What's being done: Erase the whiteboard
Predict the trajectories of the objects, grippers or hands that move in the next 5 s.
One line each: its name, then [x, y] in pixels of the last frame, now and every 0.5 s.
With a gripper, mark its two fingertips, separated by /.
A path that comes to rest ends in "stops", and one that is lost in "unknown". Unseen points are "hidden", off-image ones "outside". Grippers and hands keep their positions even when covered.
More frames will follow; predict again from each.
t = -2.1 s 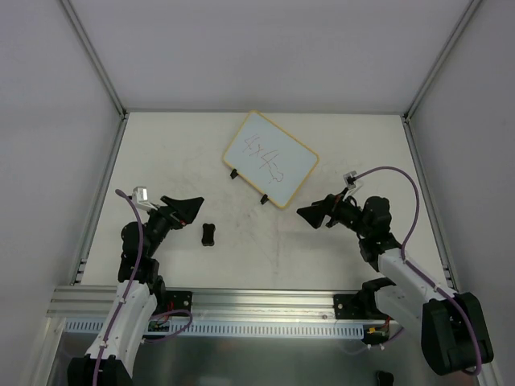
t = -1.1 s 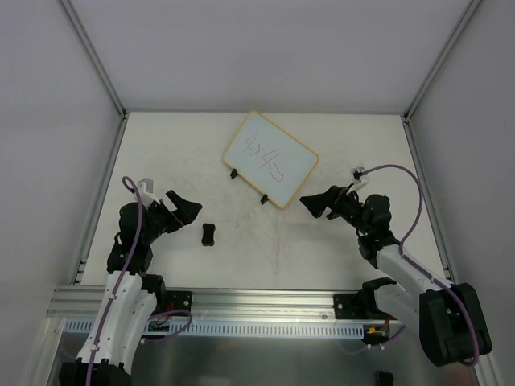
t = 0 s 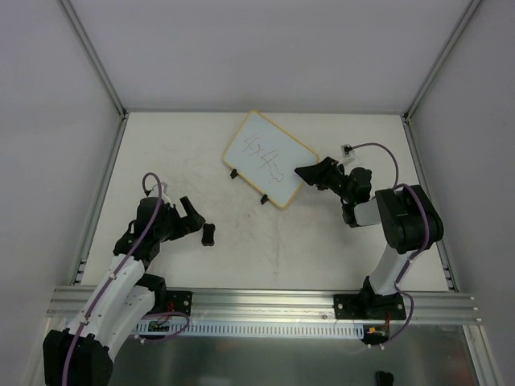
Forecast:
black eraser: [208, 235] [208, 235] [208, 235] [208, 235] [208, 235] [208, 235] [208, 235] [208, 230] [216, 188] [230, 138] [241, 136]
left gripper: [205, 220]/[200, 228] [210, 221]/[202, 228] [216, 229]/[204, 233] [220, 231]/[204, 234] [220, 232]/[202, 233] [219, 232]/[201, 232] [218, 231]/[200, 231] [215, 226]/[202, 226] [223, 185]/[209, 186] [236, 136]/[223, 137] [247, 133]/[234, 135]

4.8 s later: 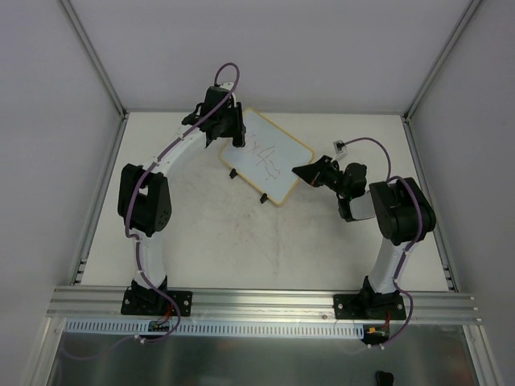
black eraser: [238, 137] [246, 135] [244, 135] [242, 135] [251, 139] [262, 148] [275, 156] [275, 156] [253, 147] [237, 141] [234, 145]
left gripper: [245, 133]/[232, 136] [252, 132]/[239, 135] [251, 132]/[238, 134] [248, 133]/[235, 135] [258, 137]/[245, 139] [270, 146]/[256, 147] [282, 156]/[269, 154] [282, 155]/[268, 154] [260, 145]/[247, 147] [244, 138]/[231, 141] [241, 142]/[228, 146]

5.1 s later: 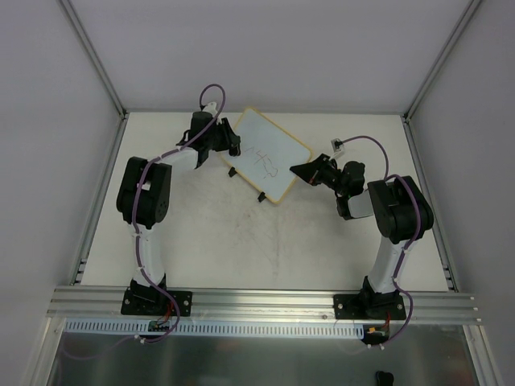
black eraser: [234, 146] [244, 149] [268, 158] [286, 169] [278, 168] [258, 160] [241, 160] [245, 161] [253, 160] [261, 163] [269, 175]
left gripper: [241, 142]/[228, 146] [250, 146]/[237, 149] [275, 156]/[262, 156] [294, 168]/[280, 167] [285, 166]/[272, 166] [264, 156]/[251, 160] [247, 157]/[235, 160] [251, 158]/[239, 161] [259, 157]/[247, 161] [267, 160]/[255, 164] [274, 172]/[262, 176]

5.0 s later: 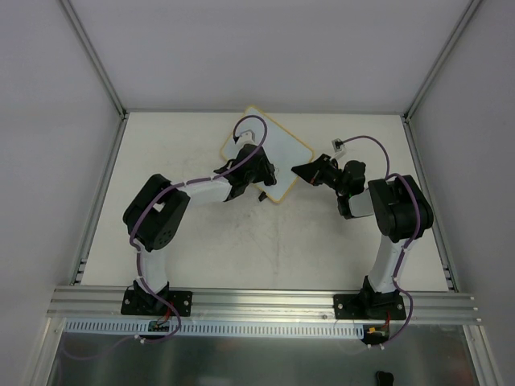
black eraser: [269, 175] [270, 177] [266, 169] [262, 158] [267, 171] [272, 178] [274, 166] [272, 161] [259, 163] [247, 165] [241, 158]
left gripper: [274, 172]/[262, 176] [276, 174]/[264, 178] [272, 165]/[259, 169] [268, 155]/[256, 158] [274, 168]/[261, 171] [278, 176]/[266, 179] [281, 163]/[268, 166] [278, 159]/[265, 161] [266, 160]/[253, 163] [253, 162]/[241, 166] [246, 155]/[234, 159]

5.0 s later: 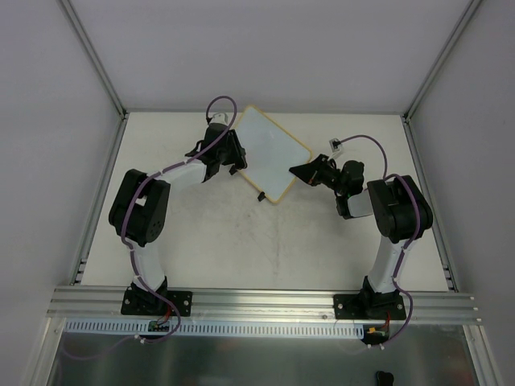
black eraser: [241, 158] [242, 162] [257, 169] [264, 175] [268, 177] [270, 175] [262, 144] [272, 150] [273, 154] [279, 170] [277, 193]
left gripper: [246, 155]/[234, 159] [248, 159]/[236, 164] [262, 166]/[250, 171] [269, 171]/[258, 177] [274, 173]/[263, 179] [276, 171]/[265, 178] [268, 140]/[256, 146] [278, 147]/[266, 150] [280, 152]/[267, 155] [285, 168]/[272, 172] [283, 191]/[271, 195]

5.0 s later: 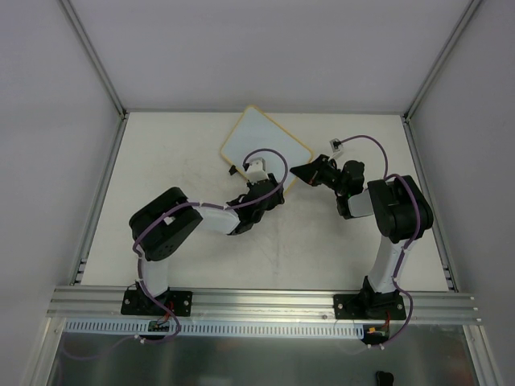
black eraser: [277, 195] [250, 207] [218, 210] [206, 212] [211, 211] stops
left gripper: [283, 192]/[270, 196] [256, 205]/[244, 210] [223, 206]/[212, 213] [212, 207]/[200, 214] [218, 203]/[202, 212] [210, 210]/[200, 216] [208, 216]/[200, 224] [208, 215]/[202, 224] [209, 215]/[203, 224] [209, 215]/[205, 226] [212, 216]/[208, 228]
right gripper: [289, 169]/[290, 170] [289, 169]/[289, 171] [288, 169]/[289, 171] [287, 170]/[288, 171] [287, 170]/[288, 171] [285, 171]/[286, 173] [283, 171]/[284, 175] [290, 173]/[290, 177] [302, 190]/[301, 194] [323, 198]/[312, 209] [329, 209]/[314, 220]

